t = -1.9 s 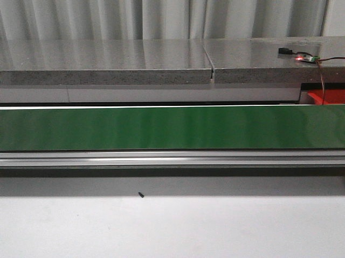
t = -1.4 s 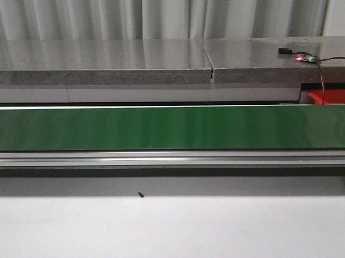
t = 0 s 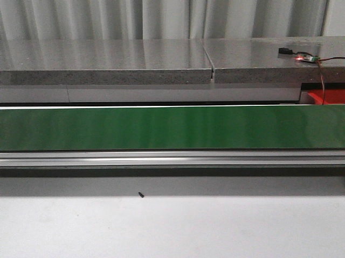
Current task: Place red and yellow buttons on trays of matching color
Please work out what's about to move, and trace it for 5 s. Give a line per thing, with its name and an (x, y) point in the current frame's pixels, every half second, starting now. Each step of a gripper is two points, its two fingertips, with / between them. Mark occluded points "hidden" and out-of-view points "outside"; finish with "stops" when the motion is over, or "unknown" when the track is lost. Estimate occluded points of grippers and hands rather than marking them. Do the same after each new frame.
red mushroom push button: hidden hidden hidden hidden hidden (3, 114) (6, 109) (13, 106) (25, 105) (37, 105) (51, 105)

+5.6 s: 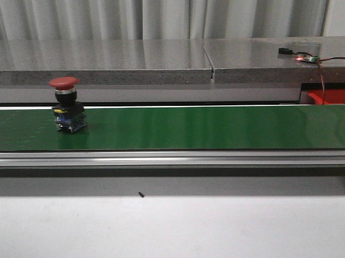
red mushroom push button: (67, 105) (81, 105) (94, 105) (107, 104) (120, 104) (133, 104) (146, 104) (158, 104) (172, 104) (180, 104) hidden
yellow mushroom push button: hidden hidden hidden hidden hidden hidden (10, 109) (21, 109) (33, 109) (47, 108) (60, 108)
robot's right gripper: outside outside outside outside outside outside (234, 34)/(274, 32) (193, 65)/(228, 63) (162, 86)/(193, 81) (167, 96)/(184, 93) (213, 44)/(231, 43)

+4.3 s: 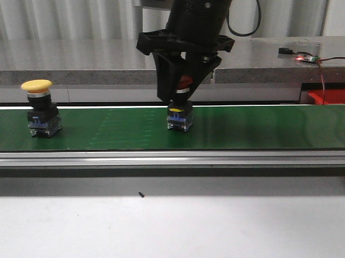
yellow mushroom push button: (42, 109) (55, 108) (68, 108) (81, 108) (94, 108) (107, 108) (121, 108) (135, 108) (149, 107) (164, 107) (177, 107)
robot's right gripper: (165, 97)/(186, 93) (179, 67)/(197, 65) (282, 24)/(301, 25) outside outside outside outside outside (294, 20)/(331, 24) (201, 74)/(233, 75) (163, 96)/(195, 94)

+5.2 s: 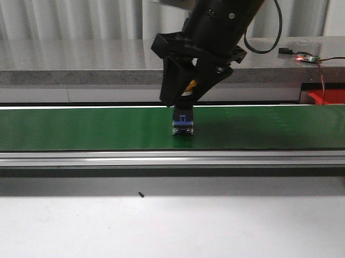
yellow mushroom push button: (183, 107) (182, 101) (261, 78) hidden hidden hidden hidden hidden hidden hidden hidden
robot's right gripper: (168, 102)/(190, 99) (170, 94)/(187, 93) (246, 61)/(265, 63) outside outside outside outside outside outside outside outside

